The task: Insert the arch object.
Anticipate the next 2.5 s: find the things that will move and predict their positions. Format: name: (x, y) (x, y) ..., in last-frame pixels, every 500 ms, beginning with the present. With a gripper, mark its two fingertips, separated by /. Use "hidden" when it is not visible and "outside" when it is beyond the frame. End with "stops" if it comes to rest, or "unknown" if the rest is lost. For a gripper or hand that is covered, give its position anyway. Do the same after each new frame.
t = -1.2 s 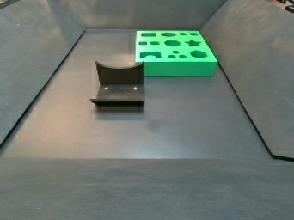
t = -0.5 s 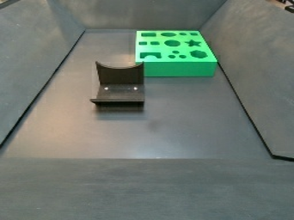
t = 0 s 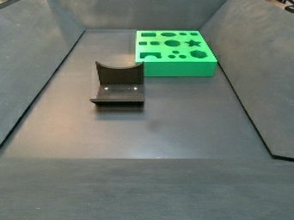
green arch block: hidden (175, 1) (172, 15) (164, 26) (155, 35) (152, 43)
robot gripper: outside outside (186, 10)/(183, 7) (175, 24)/(173, 20) (165, 33)/(163, 30) (161, 42)/(160, 38)

